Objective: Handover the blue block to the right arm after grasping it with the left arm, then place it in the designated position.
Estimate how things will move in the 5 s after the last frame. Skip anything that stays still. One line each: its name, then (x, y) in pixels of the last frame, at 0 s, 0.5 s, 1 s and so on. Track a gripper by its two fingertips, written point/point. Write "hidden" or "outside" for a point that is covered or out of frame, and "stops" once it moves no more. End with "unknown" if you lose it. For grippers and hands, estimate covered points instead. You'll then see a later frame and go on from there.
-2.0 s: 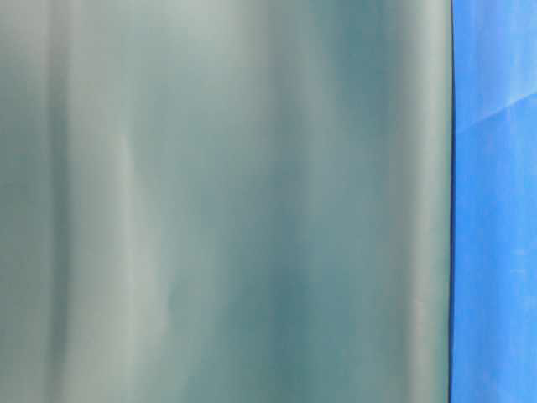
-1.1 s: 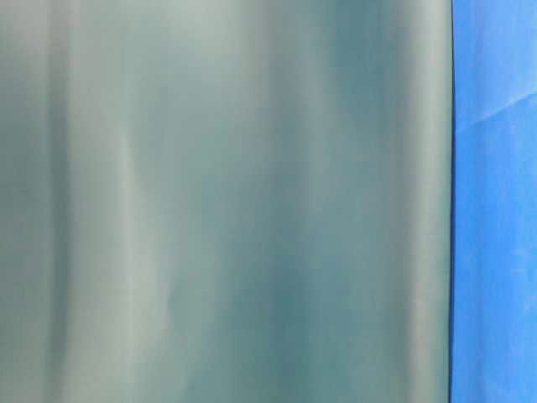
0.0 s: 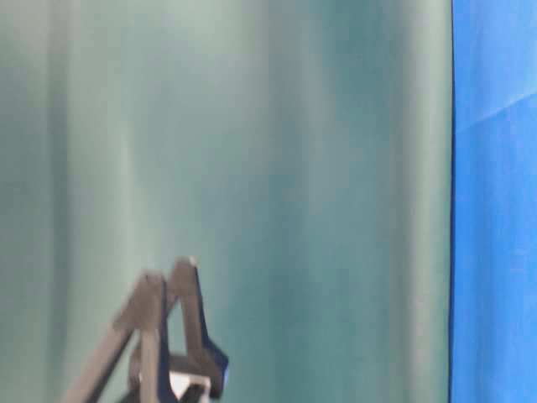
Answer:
left gripper: (154, 275)/(187, 260) (217, 250)/(233, 239) (280, 226)/(279, 218) (316, 225)/(308, 217) (332, 242)/(325, 232) (339, 249)/(332, 238) (352, 250)/(343, 238) (421, 255)/(398, 240) outside outside outside

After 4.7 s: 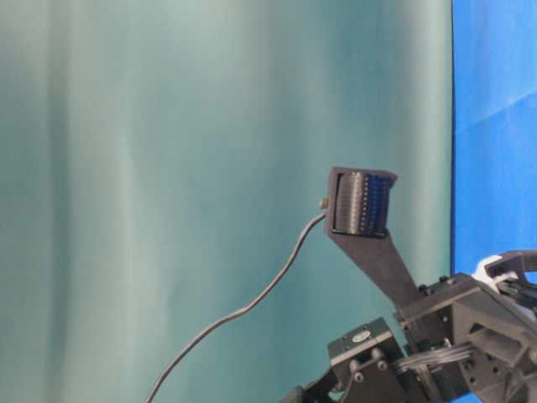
blue block: hidden hidden hidden (415, 294) (325, 298) (300, 299) (281, 296) (256, 291) (178, 280) (128, 295) (127, 298)
left gripper: outside outside outside (462, 296)/(436, 284) (366, 300)/(354, 289) (340, 301)/(331, 290) (318, 293)/(313, 283) (291, 284)/(290, 274) (196, 264)/(216, 255) (132, 273)/(166, 262) (132, 276)/(165, 264)

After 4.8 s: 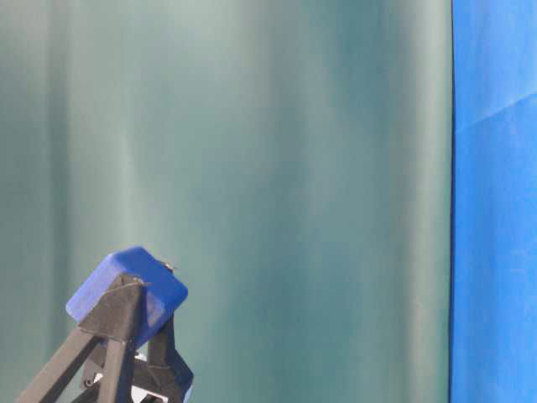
blue block: (127, 298) (127, 298) (127, 298) (128, 298) (128, 298) (128, 297) (127, 297) (126, 297) (124, 297) (120, 296) (117, 292)
right gripper: outside outside outside outside outside outside outside outside (170, 293)/(71, 309) (174, 314)/(70, 329) (166, 316)/(73, 330)

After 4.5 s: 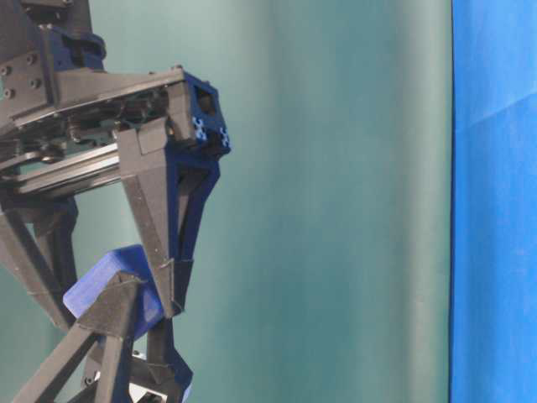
blue block: (120, 296) (117, 292) (115, 289) (111, 253) (107, 171) (102, 94) (97, 50) (102, 47) (114, 38) (124, 30) (125, 30)
left gripper: (130, 274)/(164, 264) (128, 275)/(167, 264) (126, 276)/(170, 264) (120, 287)/(168, 272) (111, 311)/(160, 289) (103, 332)/(154, 304) (100, 339)/(151, 311) stops
right gripper: (174, 314)/(70, 329) (166, 316)/(73, 330) (159, 318)/(75, 330) (153, 284)/(78, 298) (149, 199)/(79, 218) (145, 120)/(79, 143) (138, 76)/(77, 102) (134, 70)/(85, 99) (128, 60)/(110, 87) (123, 51)/(129, 76) (124, 51)/(130, 76)

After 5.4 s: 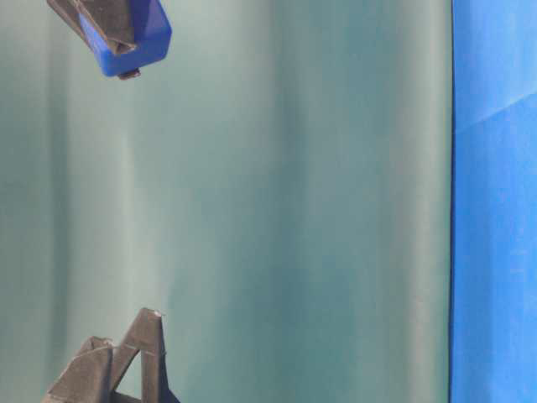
blue block: (125, 30) (128, 29) (193, 4) (215, 12) (274, 37) (404, 131) (525, 242) hidden hidden hidden hidden
left gripper: (102, 338)/(153, 310) (102, 338)/(153, 310) (102, 338)/(153, 310) (103, 338)/(153, 309) (104, 338)/(154, 309) (105, 337)/(155, 309) (112, 334)/(163, 307) stops
right gripper: (124, 51)/(130, 76) (128, 50)/(133, 76) (206, 18)/(204, 44) (231, 29)/(224, 55) (296, 59)/(282, 84) (443, 162)/(415, 179) (535, 271)/(533, 278) (535, 301)/(535, 305) (535, 302)/(535, 306) (535, 305)/(535, 312) (535, 301)/(535, 303)

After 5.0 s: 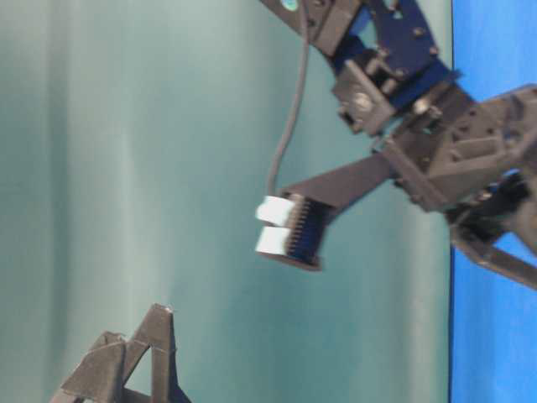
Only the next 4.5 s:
right gripper: (535, 301)/(535, 302) (417, 235)/(419, 243) (297, 170)/(301, 185) (201, 118)/(207, 138) stops

